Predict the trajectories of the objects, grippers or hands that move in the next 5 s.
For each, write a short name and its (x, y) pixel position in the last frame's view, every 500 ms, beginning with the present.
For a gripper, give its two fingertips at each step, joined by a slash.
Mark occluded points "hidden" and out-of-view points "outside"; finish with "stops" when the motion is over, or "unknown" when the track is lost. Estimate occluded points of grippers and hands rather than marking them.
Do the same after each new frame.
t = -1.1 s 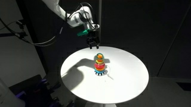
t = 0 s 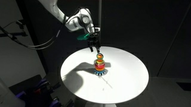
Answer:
green ring: (100, 56) (100, 56) (100, 56) (100, 56) (100, 56) (100, 56) (100, 56) (100, 56) (100, 57) (99, 59) (98, 61)

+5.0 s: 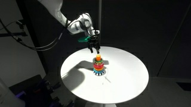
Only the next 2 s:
gripper: (99, 54)/(93, 53) (93, 53)/(87, 51) (88, 51)/(81, 49) (80, 44)/(73, 42) (74, 37)/(67, 36)

